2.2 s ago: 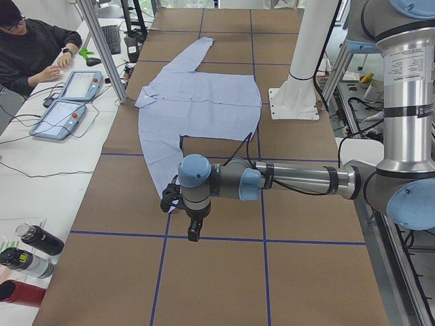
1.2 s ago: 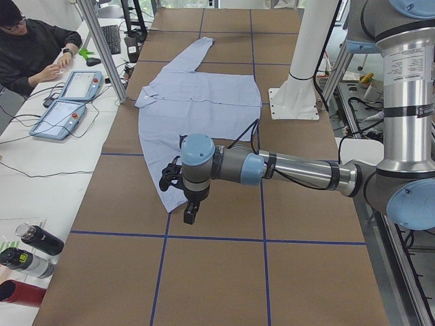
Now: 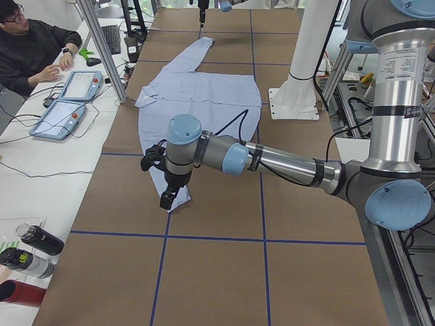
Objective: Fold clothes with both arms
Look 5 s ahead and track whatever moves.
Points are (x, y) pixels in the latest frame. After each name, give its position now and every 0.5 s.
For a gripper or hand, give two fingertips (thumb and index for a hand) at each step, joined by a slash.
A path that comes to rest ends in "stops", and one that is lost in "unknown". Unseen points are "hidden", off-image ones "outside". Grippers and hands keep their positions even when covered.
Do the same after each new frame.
hand on the left: (58, 66)/(62, 74) (58, 64)/(61, 74) (58, 64)/(61, 73) (58, 63)/(61, 72) (58, 63)/(61, 72) (59, 63)/(61, 70) (59, 63)/(61, 68) (59, 63)/(60, 67) stops
robot's right gripper: (202, 28)/(201, 23) (205, 36)/(206, 32) (209, 38)/(211, 35) (211, 41)/(212, 37) (211, 42)/(212, 39) (211, 42)/(211, 41) (207, 40)/(207, 40) (192, 39)/(192, 39) (181, 58)/(181, 58) (172, 74)/(172, 74) (175, 90)/(175, 90)

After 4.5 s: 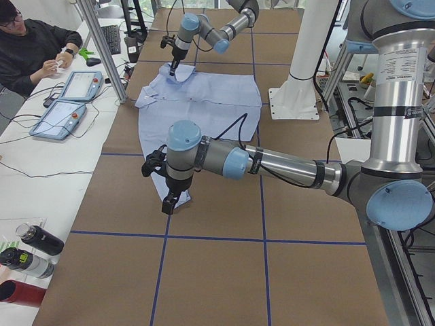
robot's left gripper: (170, 212)/(182, 192) (170, 213)/(182, 193) (170, 214)/(182, 194) (168, 212)/(181, 192) (162, 203)/(176, 185) (161, 213)/(172, 193) (175, 214)/(179, 194) (185, 209)/(185, 189) (184, 205)/(183, 188) stops
robot's right gripper: (172, 75)/(172, 75) (175, 91)/(175, 91) (178, 101)/(178, 101) (175, 105)/(176, 100) (167, 96)/(172, 87) (167, 77)/(171, 69) (175, 56)/(176, 49) (182, 47)/(182, 40) stops

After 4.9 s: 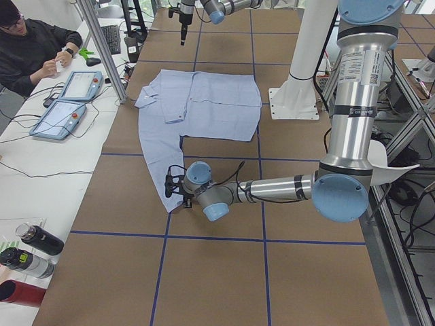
light blue shirt: (192, 117) (193, 115) (193, 114) (194, 112) (196, 109) (198, 107) stops
robot's left gripper: (185, 203)/(185, 191) (185, 198)/(185, 196) (186, 182)/(186, 182) (171, 140)/(171, 140) (172, 101)/(172, 101) (175, 79)/(175, 79) (181, 75)/(181, 75) (188, 75)/(187, 75) (192, 75)/(190, 64) (200, 89)/(201, 77) (214, 111)/(216, 97)
robot's right gripper: (182, 46)/(183, 40) (182, 46)/(183, 39) (182, 46)/(183, 39) (182, 45)/(183, 39) (182, 45)/(183, 39) (183, 45)/(184, 39) (183, 45)/(184, 39) (183, 45)/(184, 39) (184, 48)/(186, 42) (193, 56)/(196, 51) (221, 61)/(223, 55)

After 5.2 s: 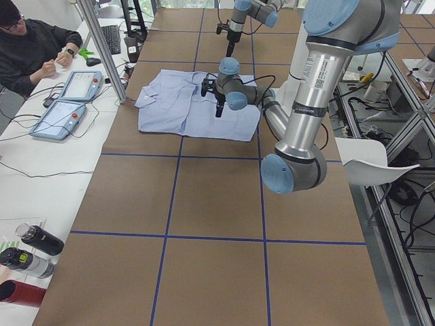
robot's left gripper: (220, 119)/(222, 105) (236, 131)/(237, 116) (244, 140)/(244, 127) (247, 144)/(247, 134) (247, 143)/(247, 135) (248, 141)/(248, 135) (248, 137)/(248, 137) (248, 135)/(248, 135) (248, 132)/(248, 132) (249, 128)/(249, 127) (249, 128)/(249, 127)
robot's right gripper: (229, 64)/(231, 58) (238, 68)/(240, 62) (240, 68)/(241, 62) (240, 68)/(241, 62) (240, 68)/(241, 62) (240, 68)/(241, 62) (240, 68)/(241, 62) (242, 68)/(243, 62) (246, 69)/(247, 65) (249, 73)/(250, 70) (251, 75)/(252, 73)

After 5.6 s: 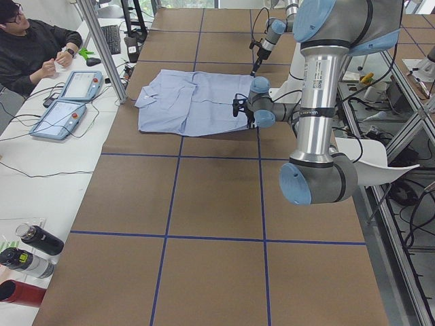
light blue shirt: (198, 103) (198, 103) (199, 102) (202, 100) (214, 97) (219, 96) (210, 98) (203, 101) stops
robot's left gripper: (248, 127)/(248, 127) (249, 127)/(249, 126) (249, 126)/(249, 126) (254, 118)/(254, 117) (274, 100)/(274, 100) (262, 107)/(262, 106) (217, 108)/(217, 108) (200, 104)/(200, 103) (191, 110)/(191, 110) (184, 119)/(184, 119) (181, 122)/(182, 122)
robot's right gripper: (251, 77)/(252, 75) (251, 78)/(252, 76) (251, 77)/(251, 77) (256, 68)/(256, 68) (270, 44)/(270, 44) (255, 49)/(255, 49) (224, 47)/(225, 47) (214, 46)/(214, 45) (205, 50)/(205, 50) (196, 62)/(196, 61) (194, 61)/(194, 61)

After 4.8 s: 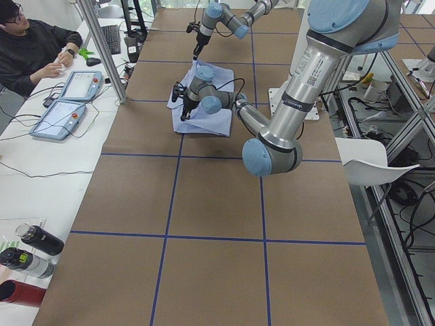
robot's left gripper: (182, 121)/(182, 120) (181, 122)/(181, 122) (182, 122)/(183, 122) (182, 122)/(182, 122) (181, 123)/(182, 120) (181, 124)/(184, 112) (197, 124)/(200, 109) (221, 126)/(222, 111) (226, 131)/(227, 117) (225, 135)/(226, 121) (224, 136)/(225, 124)
robot's right gripper: (194, 60)/(194, 60) (194, 63)/(194, 63) (193, 63)/(193, 62) (193, 62)/(193, 62) (193, 62)/(193, 62) (190, 60)/(193, 56) (190, 56)/(194, 51) stops

